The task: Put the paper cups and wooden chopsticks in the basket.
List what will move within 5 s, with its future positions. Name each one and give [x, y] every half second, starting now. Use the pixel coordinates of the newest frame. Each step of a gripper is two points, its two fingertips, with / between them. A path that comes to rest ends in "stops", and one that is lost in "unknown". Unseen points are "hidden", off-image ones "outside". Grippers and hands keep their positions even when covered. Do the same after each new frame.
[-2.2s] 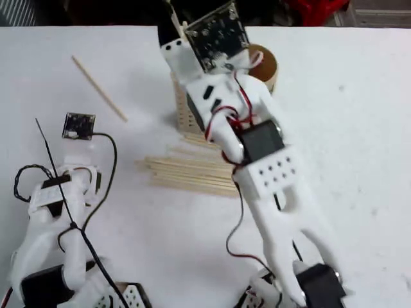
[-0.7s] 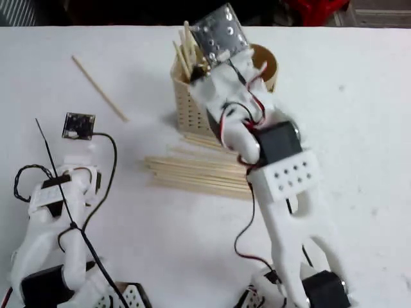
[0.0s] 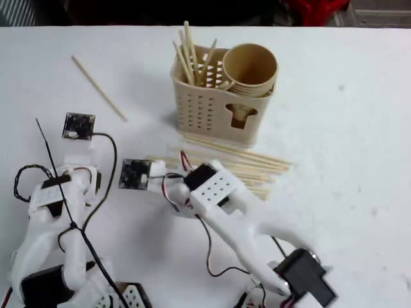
wooden chopstick: [211, 180] [211, 180] [211, 179] [210, 166] [209, 152] [209, 141] hidden hidden [192, 72] stops
right gripper: [173, 187]/[176, 172] [176, 183]/[178, 172] [178, 178]/[180, 173] [180, 160]/[182, 154] [182, 142]/[185, 136] [184, 118]/[188, 113] [190, 73]/[195, 69] [195, 27]/[202, 25] [199, 29]/[216, 26] [215, 66]/[232, 61] [209, 110]/[223, 104]

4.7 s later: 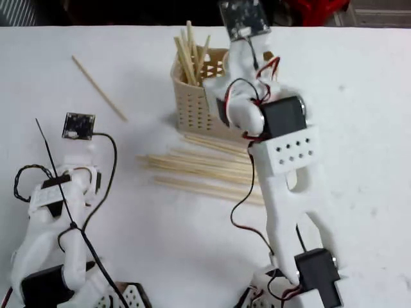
wooden chopstick: [207, 192] [207, 192] [207, 192] [206, 190] [205, 188] [203, 186] [201, 152] [199, 111] [196, 69] stops
right gripper: [222, 80]/[239, 76] [200, 131]/[212, 122] [179, 181]/[185, 169] [175, 187]/[179, 176] [175, 182]/[178, 174] [175, 177]/[177, 171] [178, 135]/[184, 129] [182, 83]/[193, 78] [185, 32]/[201, 26] [199, 76]/[214, 69] [194, 132]/[206, 123]

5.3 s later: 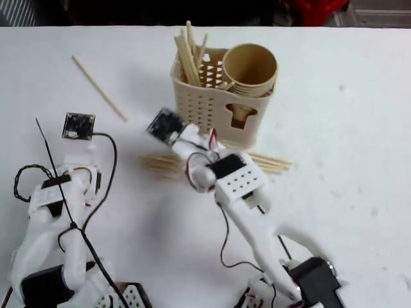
wooden chopstick: [194, 167] [194, 167] [194, 167] [194, 167] [193, 168] [191, 173] [189, 176] [189, 176] [190, 175] [192, 166] [193, 146]
wooden chopstick: [204, 167] [204, 167] [204, 167] [204, 167] [203, 168] [201, 172] [200, 175] [200, 175] [200, 174] [200, 168] [196, 153]
wooden chopstick: [207, 173] [207, 173] [207, 173] [207, 173] [206, 174] [205, 177] [205, 179] [205, 179] [205, 180] [205, 183] [205, 186]
bunch of wooden chopsticks: [222, 162] [222, 162] [222, 162] [222, 162] [218, 163] [213, 167] stops
right gripper: [183, 162]/[193, 151] [222, 161]/[234, 152] [262, 162]/[276, 156] [268, 156]/[283, 152] [263, 161]/[277, 156] [246, 178]/[257, 169] [214, 184]/[223, 171] [174, 173]/[180, 159] [175, 171]/[181, 160] [178, 160]/[181, 155] [177, 139]/[182, 133]

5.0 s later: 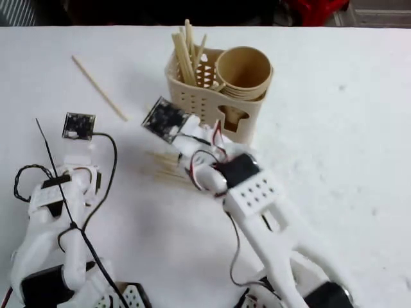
wooden chopstick: [193, 146] [180, 68] [179, 55] [189, 45] [194, 43] [192, 46] [192, 52] [195, 72] [195, 84] stops
wooden chopstick: [196, 153] [187, 87] [181, 76] [186, 59] [188, 53] [185, 56] [184, 60] [186, 70] hidden [207, 90] [207, 90]
right gripper: [177, 139]/[182, 133] [176, 72]/[184, 68] [173, 54]/[181, 50] [174, 22]/[182, 19] [176, 8]/[185, 5] [179, 9]/[188, 5] [182, 9]/[191, 5] [180, 11]/[196, 4] [179, 49]/[195, 38] [178, 117]/[189, 105] [181, 175]/[191, 162]

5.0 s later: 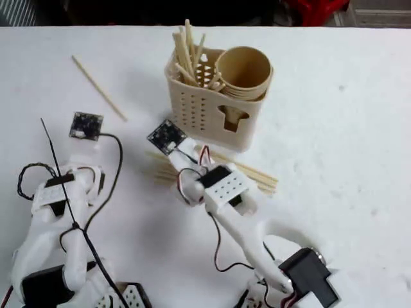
wooden chopstick: [205, 186] [205, 186] [205, 186] [204, 185] [194, 156] [169, 74] [178, 41] [195, 45] [193, 49] [191, 60] [188, 72]
right gripper: [181, 175]/[191, 162] [179, 178]/[188, 165] [179, 180]/[187, 168] [183, 177]/[187, 170] [178, 148]/[182, 143] [163, 71]/[170, 66] [157, 11]/[164, 7] [181, 13]/[191, 10] [178, 30]/[193, 23] [174, 103]/[185, 93] [170, 177]/[177, 163]

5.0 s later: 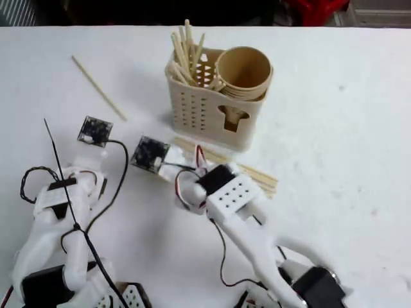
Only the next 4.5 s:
wooden chopstick: [208, 189] [208, 189] [208, 190] [208, 190] [208, 171] [201, 99] [186, 40] [187, 31] [189, 42] [195, 58]
right gripper: [170, 177]/[177, 163] [173, 180]/[178, 169] [175, 183]/[179, 175] [178, 185]/[180, 180] [182, 160]/[185, 155] [182, 80]/[188, 75] [165, 9]/[173, 5] [170, 6]/[177, 2] [175, 17]/[182, 13] [178, 28]/[193, 19]

